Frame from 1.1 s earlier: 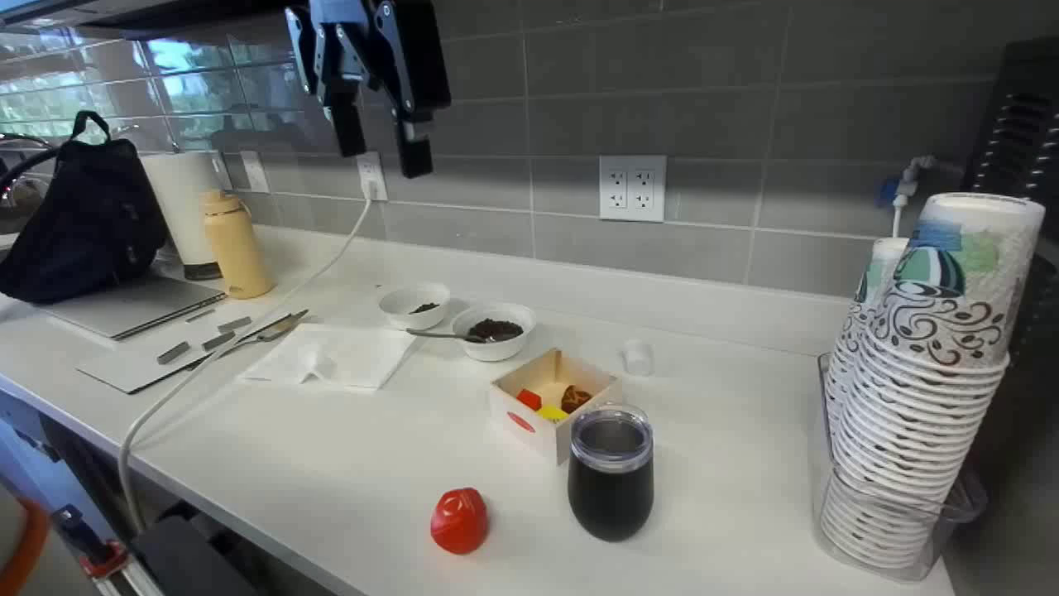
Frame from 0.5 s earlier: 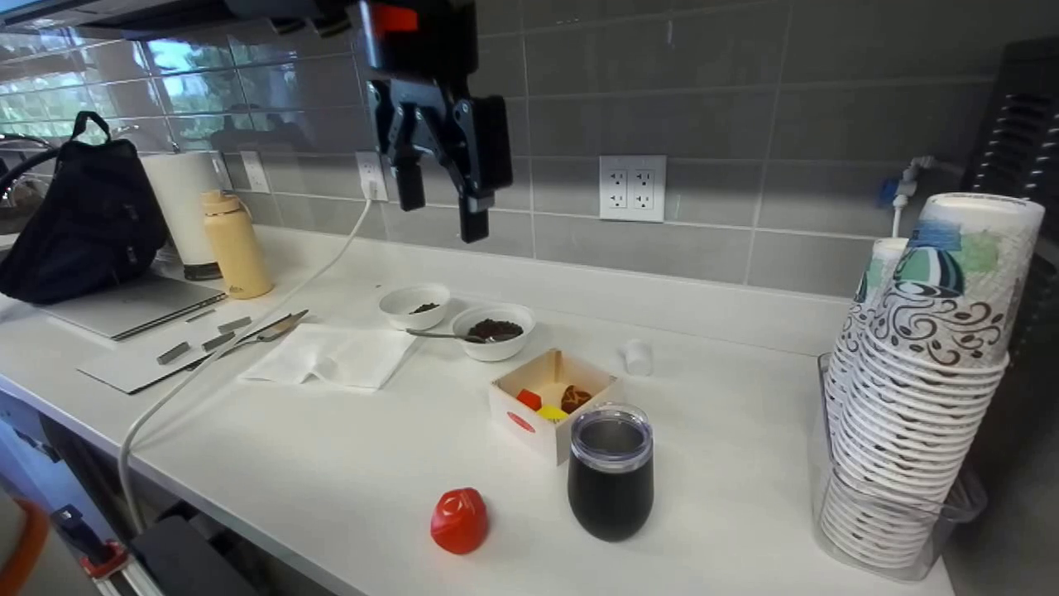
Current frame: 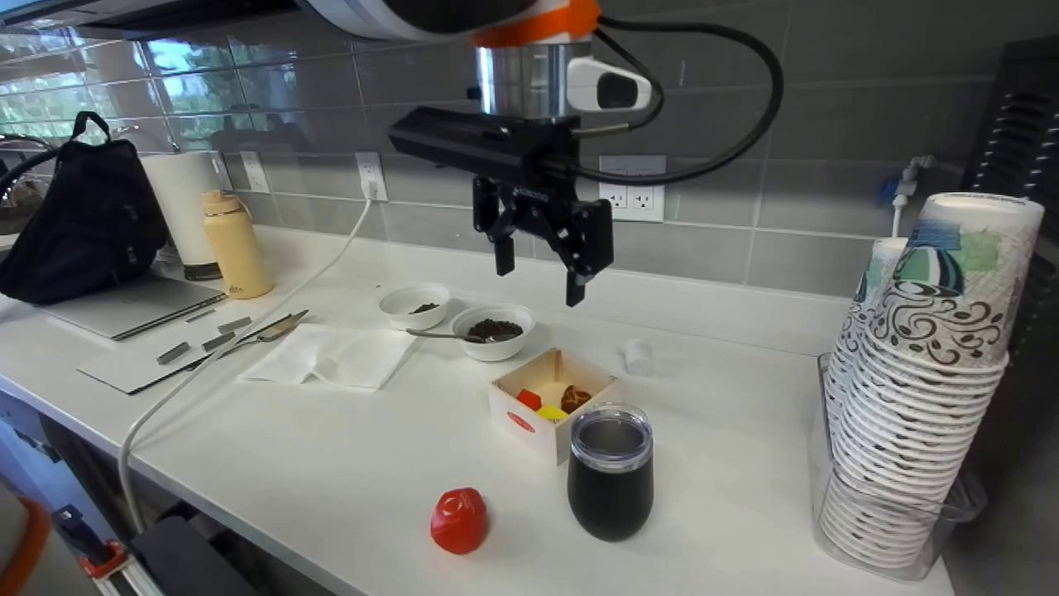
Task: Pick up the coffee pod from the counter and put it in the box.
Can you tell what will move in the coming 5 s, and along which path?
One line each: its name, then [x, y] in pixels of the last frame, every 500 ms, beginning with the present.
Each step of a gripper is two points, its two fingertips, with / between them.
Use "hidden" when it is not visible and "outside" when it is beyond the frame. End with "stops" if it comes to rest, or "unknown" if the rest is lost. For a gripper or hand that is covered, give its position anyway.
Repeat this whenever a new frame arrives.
white coffee pod: [637, 356] [637, 356] [637, 356] [637, 356] [639, 356] [645, 355] [649, 346] [628, 333] [600, 338] [577, 358] [554, 377]
gripper: [572, 301]/[507, 274] [623, 303]/[556, 288] [662, 302]/[600, 295] [671, 330]/[614, 323] [672, 352]/[619, 344] [660, 355]/[629, 349] [663, 352]/[633, 347] [650, 326]/[619, 319] [597, 348]/[564, 338] [556, 372]/[523, 360] [558, 366]/[518, 351]

